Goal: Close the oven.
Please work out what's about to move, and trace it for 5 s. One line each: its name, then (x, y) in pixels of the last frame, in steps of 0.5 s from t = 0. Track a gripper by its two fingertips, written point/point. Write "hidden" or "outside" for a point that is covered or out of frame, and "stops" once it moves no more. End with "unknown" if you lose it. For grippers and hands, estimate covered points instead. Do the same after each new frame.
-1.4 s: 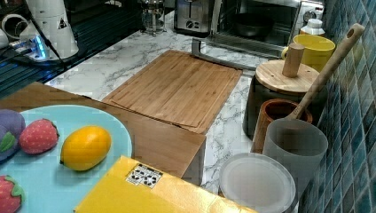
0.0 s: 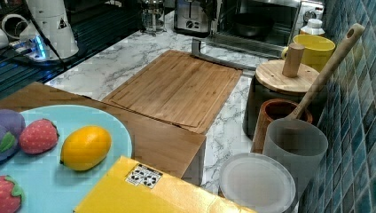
toaster oven glass door: (240, 52) (240, 52) (240, 52) (240, 52) (240, 52) (240, 52) (240, 52) (240, 47) (243, 31) (249, 26) (254, 21)
black robot gripper: outside outside (208, 60)/(217, 60) (216, 58)/(224, 58) (221, 56)/(228, 57) (220, 56)/(227, 57) (219, 56)/(226, 57) (220, 50)/(228, 51) (227, 35)/(233, 36) outside outside

